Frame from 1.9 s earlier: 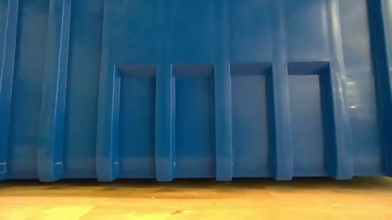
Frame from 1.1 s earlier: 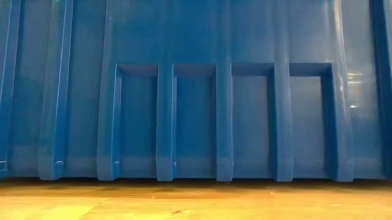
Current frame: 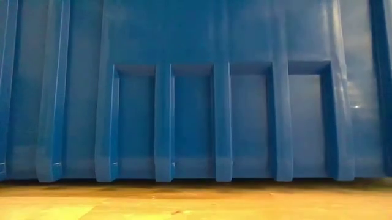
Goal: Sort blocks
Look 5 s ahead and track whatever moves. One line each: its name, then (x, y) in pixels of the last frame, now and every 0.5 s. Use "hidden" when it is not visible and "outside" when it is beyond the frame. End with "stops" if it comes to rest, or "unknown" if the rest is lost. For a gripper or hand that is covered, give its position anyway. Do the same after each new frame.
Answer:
blue plastic bin: (208, 79) (208, 79) (210, 80) (211, 81) (211, 81) (211, 81) (210, 80) (224, 80) (236, 80) stops

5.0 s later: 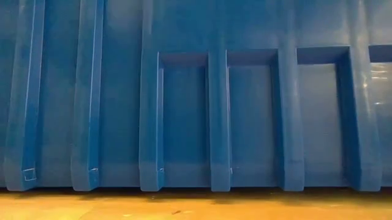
blue plastic bin: (236, 80) (236, 80) (236, 80) (237, 80) (244, 80) (251, 81) (269, 82) (287, 82) (298, 82) (292, 82) (290, 81)

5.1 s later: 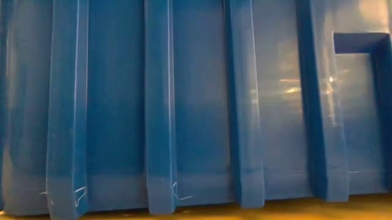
blue plastic bin: (290, 81) (290, 81) (262, 79) (256, 79) (256, 79) (256, 79) (256, 79) (256, 79) (253, 79) (246, 79) (228, 81)

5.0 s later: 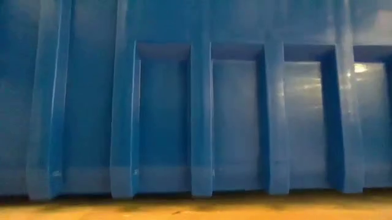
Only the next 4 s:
blue plastic bin: (228, 81) (227, 81) (217, 82) (204, 82) stops

